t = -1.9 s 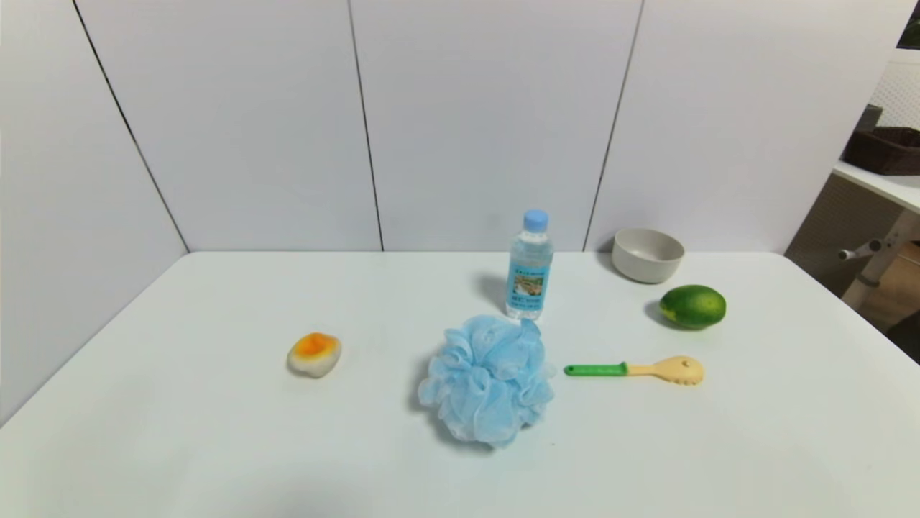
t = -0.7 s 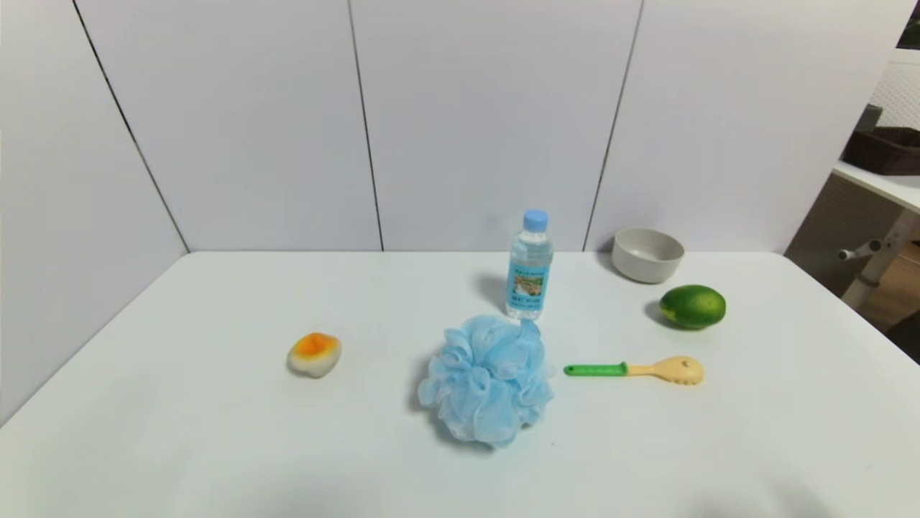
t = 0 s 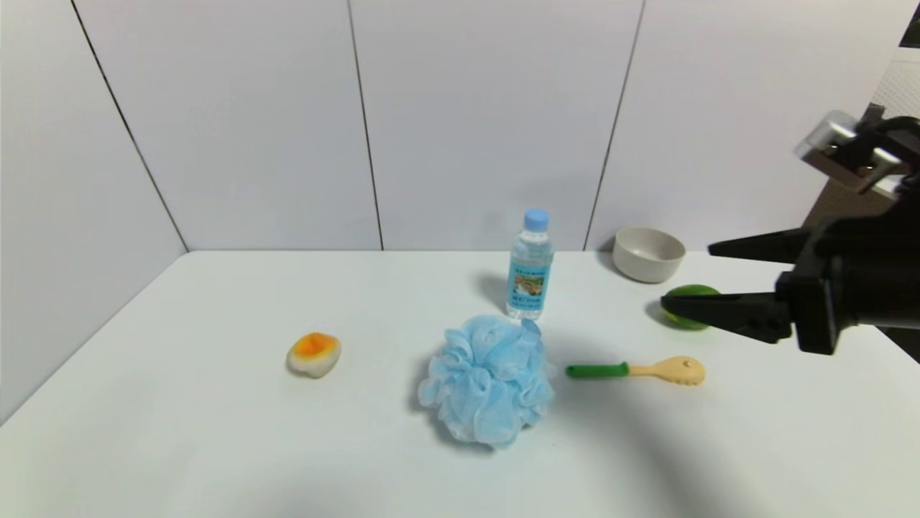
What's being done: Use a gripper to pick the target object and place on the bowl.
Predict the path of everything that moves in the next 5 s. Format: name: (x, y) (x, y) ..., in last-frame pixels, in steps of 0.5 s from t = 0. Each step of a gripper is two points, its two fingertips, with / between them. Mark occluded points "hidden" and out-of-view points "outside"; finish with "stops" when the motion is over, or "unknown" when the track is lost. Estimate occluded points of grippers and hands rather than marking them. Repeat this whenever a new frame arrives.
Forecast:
blue mesh bath sponge: (487, 381) (487, 381) (487, 381) (487, 381) (485, 386) (483, 388) (486, 386) (495, 383) (552, 348) (664, 264) (733, 210)
robot's right gripper: (670, 308)/(715, 257) (568, 306)/(599, 255) (503, 342)/(531, 281) (479, 382)/(505, 318) (474, 401)/(500, 338) (473, 414)/(498, 353) (481, 398)/(493, 367) (494, 386)/(500, 370) (561, 355)/(562, 349) (679, 252)/(682, 248) (761, 193)/(765, 191)

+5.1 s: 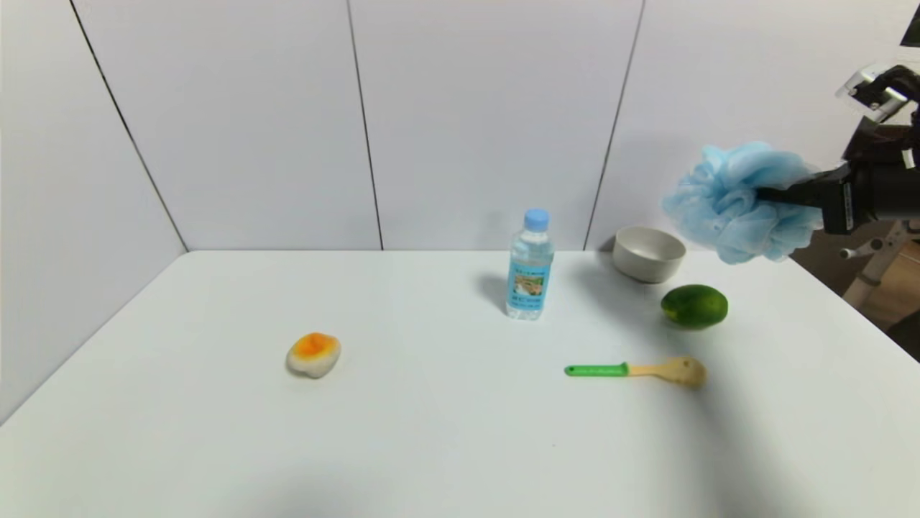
blue mesh bath sponge: (745, 201) (715, 204) (681, 206) (661, 214) (657, 225) stops
robot's right gripper: (762, 194)/(766, 191) (732, 196)/(736, 193) (698, 198)/(700, 195) (674, 207)/(678, 202) (663, 221)/(684, 195) (691, 200)/(724, 166) (779, 179)/(832, 141) (910, 272)/outside outside outside (900, 505)/outside

